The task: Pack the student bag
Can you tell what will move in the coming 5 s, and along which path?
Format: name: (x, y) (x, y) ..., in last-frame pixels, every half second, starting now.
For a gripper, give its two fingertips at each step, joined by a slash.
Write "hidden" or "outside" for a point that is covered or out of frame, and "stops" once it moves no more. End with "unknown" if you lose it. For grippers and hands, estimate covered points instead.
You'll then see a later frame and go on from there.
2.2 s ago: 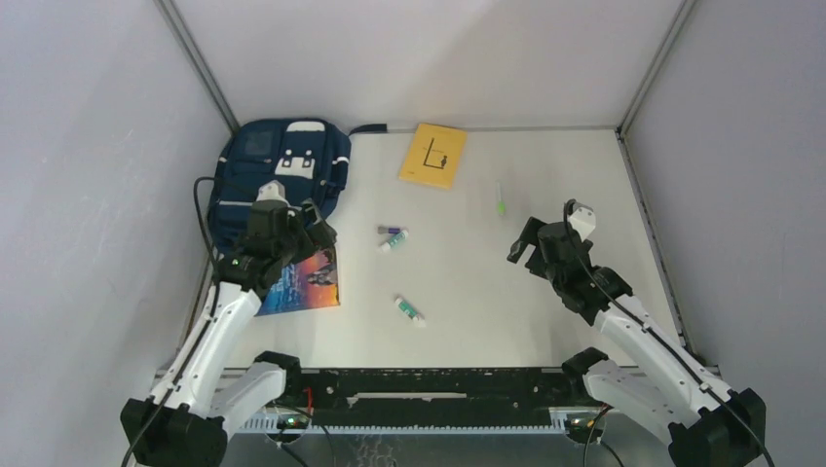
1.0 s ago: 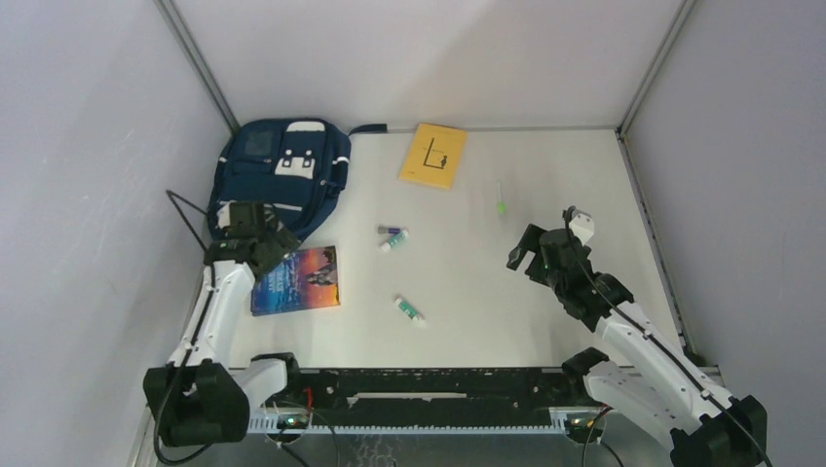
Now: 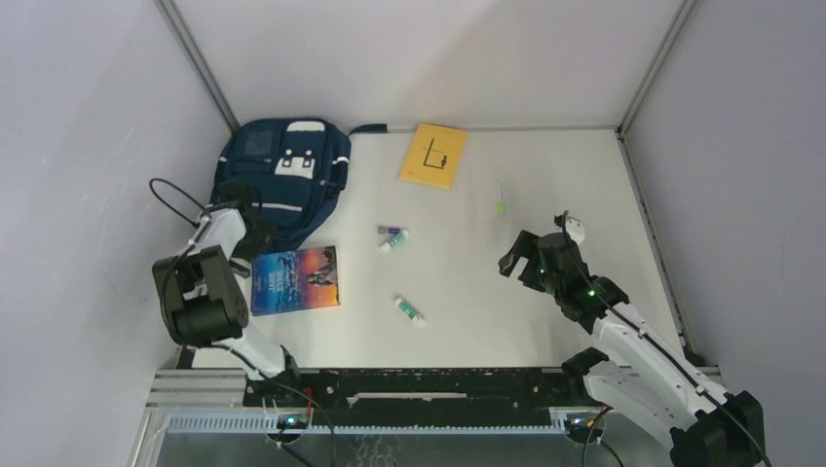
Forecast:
navy blue backpack: (279, 184) (279, 184) (280, 183) (280, 184) (281, 184) (285, 185) (295, 187) (310, 195) (314, 196) (313, 195) (309, 192)
Jane Eyre book: (296, 280) (307, 282) (345, 290) (357, 299) stops
green and white glue stick: (409, 310) (409, 310) (412, 309) (425, 304) (437, 296) (448, 289) (459, 280) (462, 283) (459, 284) (454, 285) (448, 285)
robot's left gripper: (246, 275)/(265, 246) (262, 271)/(282, 245) (305, 283)/(332, 263) (274, 258)/(299, 235) (260, 245)/(274, 226) (277, 232)/(277, 232) (317, 215)/(317, 215) (328, 190)/(328, 190) (329, 168)/(329, 168) (327, 189)/(327, 189) (300, 219)/(326, 204)
robot's right gripper: (503, 262)/(534, 274) (497, 261)/(527, 274) (500, 262)/(531, 275) (504, 263)/(535, 276) (509, 270)/(540, 284) (486, 278)/(517, 284) (445, 280)/(471, 274) (461, 281)/(467, 280) (443, 286)/(471, 284) (442, 277)/(475, 276) (436, 272)/(469, 272)

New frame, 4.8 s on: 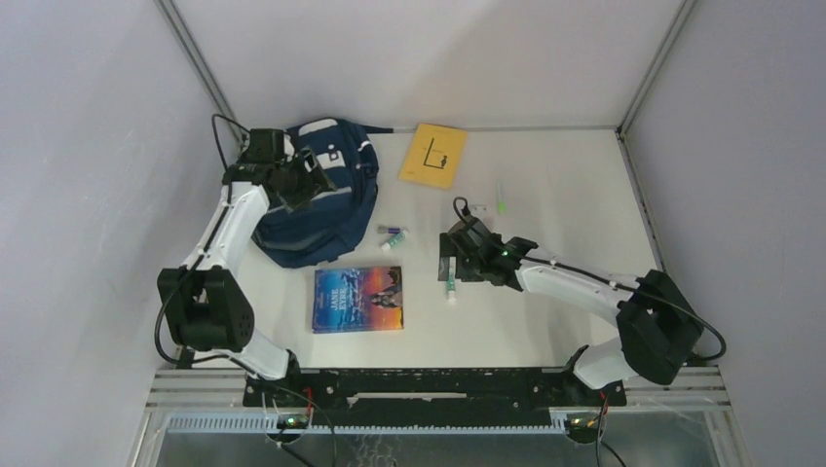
Jane Eyre book: (357, 299) (357, 299) (357, 299) (357, 297) (354, 302) (360, 306) (363, 296) (363, 291) (365, 289) (352, 298) (363, 264)
robot's left gripper: (312, 203)/(334, 189) (298, 291)/(325, 274) (313, 306)/(333, 288) (316, 300)/(334, 285) (315, 304)/(339, 287) (319, 294)/(344, 277) (315, 309)/(340, 286) (333, 332)/(352, 303) (344, 319)/(351, 298) (328, 302)/(332, 294) (336, 257)/(342, 254)
robot's right gripper: (442, 272)/(475, 272) (406, 277)/(437, 276) (389, 298)/(411, 298) (398, 297)/(398, 297) (394, 301)/(394, 301) (400, 305)/(400, 305) (404, 297)/(404, 297) (399, 291)/(399, 291) (398, 292)/(398, 292) (381, 290)/(402, 301) (405, 252)/(420, 260)

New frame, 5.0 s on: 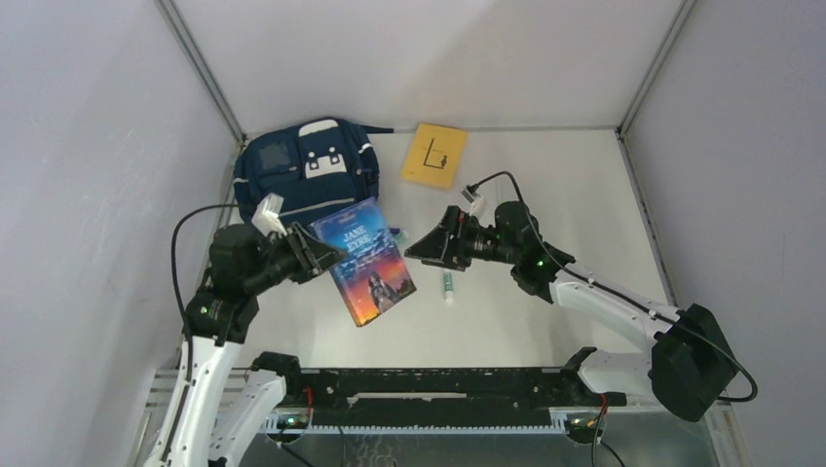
Jane Eyre book: (364, 261) (374, 250) (370, 242) (367, 237) (359, 226) (345, 210) (338, 199) (335, 200) (332, 203) (338, 210) (361, 222)
robot's left gripper: (340, 254)/(345, 252) (355, 235)/(357, 235) (355, 232)/(357, 232) (354, 226)/(356, 227) (333, 213)/(337, 213) (316, 205)/(320, 201) (315, 203)/(319, 198) (312, 203)/(315, 199) (312, 209)/(315, 206) (319, 217)/(323, 213) (308, 239)/(330, 220)
robot's right gripper: (406, 253)/(421, 260) (398, 269)/(401, 273) (393, 274)/(384, 276) (393, 270)/(384, 272) (395, 258)/(387, 268) (391, 253)/(382, 271) (374, 246)/(364, 264) (370, 228)/(359, 247) (385, 208)/(373, 226) (381, 214)/(377, 225) (386, 229)/(386, 233)

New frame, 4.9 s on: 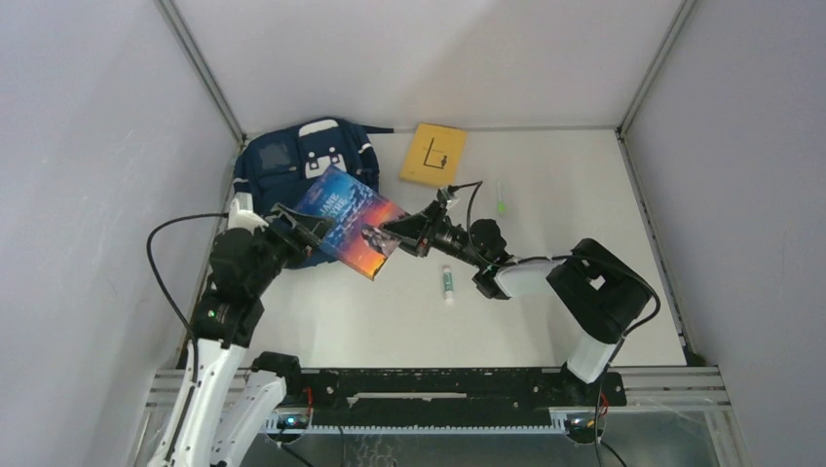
navy blue backpack: (306, 191) (306, 191) (306, 191) (306, 191) (306, 191) (306, 196) (307, 213) (313, 227) (317, 233) stops
Jane Eyre book: (350, 222) (456, 219) (504, 236) (501, 247) (499, 248) (490, 251) (443, 271) (411, 267) (361, 241) (328, 219) (318, 226)
robot's left gripper: (315, 235)/(332, 218) (301, 243)/(332, 242) (306, 224)/(332, 234) (310, 226)/(336, 240) (323, 233)/(325, 234) (319, 224)/(319, 224) (312, 206)/(312, 206) (319, 217)/(319, 217) stops
robot's right gripper: (382, 224)/(382, 228) (463, 236)/(465, 240) (526, 248)/(529, 253) (520, 254)/(522, 259) (519, 254)/(521, 259) (515, 253)/(518, 258) (465, 271)/(469, 274) (433, 267)/(438, 271) (377, 238)/(381, 242) (342, 215)/(345, 220) (313, 211)/(326, 226)

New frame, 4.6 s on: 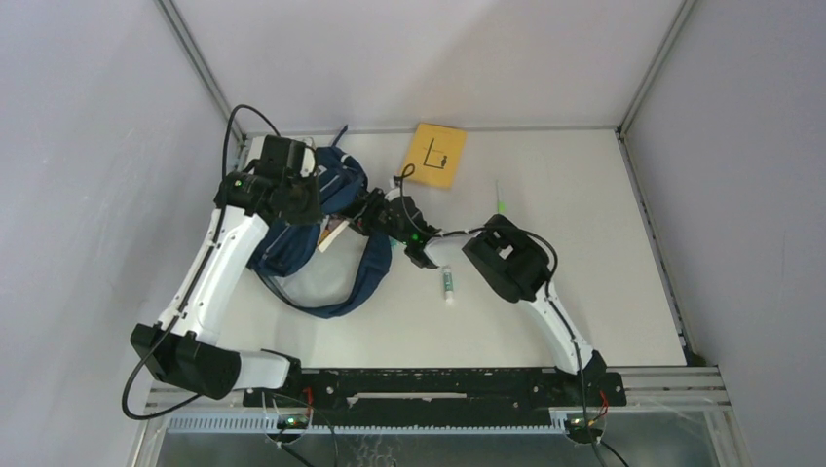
navy blue backpack: (318, 235) (315, 236) (314, 237) (314, 237) (312, 238) (302, 244) (293, 250) stops
Jane Eyre book: (319, 213) (317, 231) (320, 245) (325, 248) (326, 250) hidden hidden hidden hidden hidden hidden
robot's left gripper: (320, 218)/(320, 218) (312, 214)/(312, 214) (301, 208)/(301, 208) (300, 208)/(300, 208) (293, 211)/(293, 211) (267, 220)/(272, 219) (323, 186)/(349, 186) (385, 148)/(406, 145) (386, 154)/(403, 145) (403, 162)/(414, 154) (428, 191)/(437, 185)
robot's right gripper: (333, 209)/(336, 214) (315, 220)/(331, 236) (317, 241)/(341, 254) (333, 248)/(366, 246) (379, 236)/(414, 233) (423, 273)/(456, 276) (449, 233)/(480, 243) (454, 181)/(478, 200) (436, 160)/(457, 178) (436, 159)/(455, 177) (446, 188)/(452, 195)

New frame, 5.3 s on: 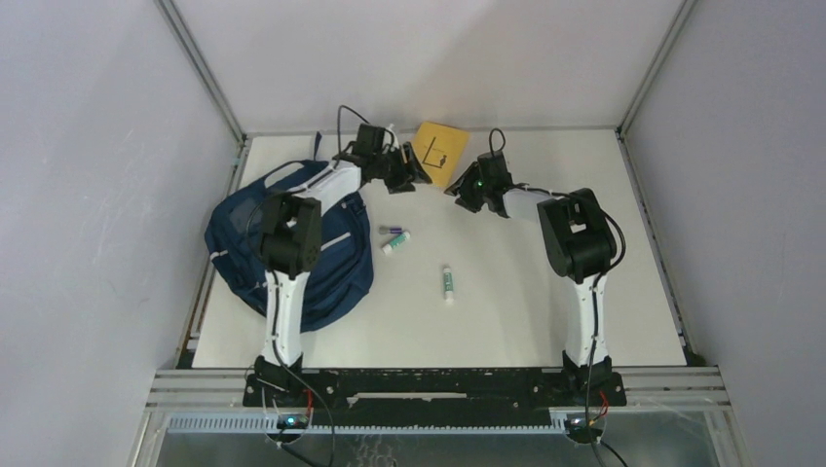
yellow book: (435, 156) (435, 156) (435, 156) (440, 180) (441, 194) (439, 201) (437, 208) (439, 207) (448, 198) (450, 194) (452, 192)
robot's left gripper: (415, 189)/(430, 181) (390, 161)/(406, 152) (407, 167)/(419, 159) (418, 198)/(433, 192) (416, 232)/(436, 227) (415, 213)/(437, 208) (403, 209)/(424, 205) (415, 203)/(433, 197) (423, 191)/(438, 182) (429, 182)/(441, 173) (438, 178)/(445, 172)
robot's right gripper: (449, 191)/(458, 200) (446, 168)/(459, 182) (445, 168)/(456, 179) (462, 191)/(469, 198) (461, 226)/(471, 232) (452, 221)/(468, 231) (450, 213)/(466, 224) (451, 207)/(467, 218) (456, 204)/(472, 216) stops

